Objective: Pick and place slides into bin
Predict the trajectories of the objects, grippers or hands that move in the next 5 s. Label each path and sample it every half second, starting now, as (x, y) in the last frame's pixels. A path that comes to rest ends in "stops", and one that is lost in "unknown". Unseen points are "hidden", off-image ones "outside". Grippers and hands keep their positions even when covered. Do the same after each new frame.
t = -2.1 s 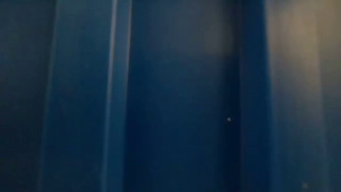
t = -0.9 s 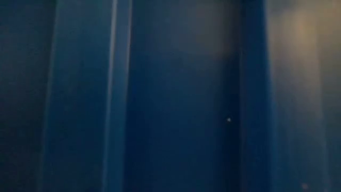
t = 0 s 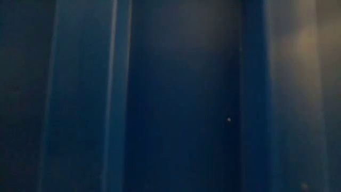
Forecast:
blue ribbed plastic bin: (170, 96) (170, 96) (167, 96) (162, 97) (166, 97) (170, 97) (173, 97) (174, 98) (175, 98) stops

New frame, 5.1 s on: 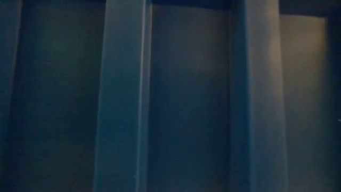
blue ribbed plastic bin: (177, 98) (171, 98) (178, 99) (181, 99) (184, 99) (185, 99) (181, 99) (171, 97) (175, 96) stops

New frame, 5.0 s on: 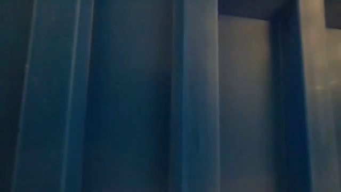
blue ribbed plastic bin: (175, 96) (173, 96) (172, 96) (170, 96) (169, 96) (167, 96) (163, 96) (160, 96) (166, 96) (170, 96) (170, 96)

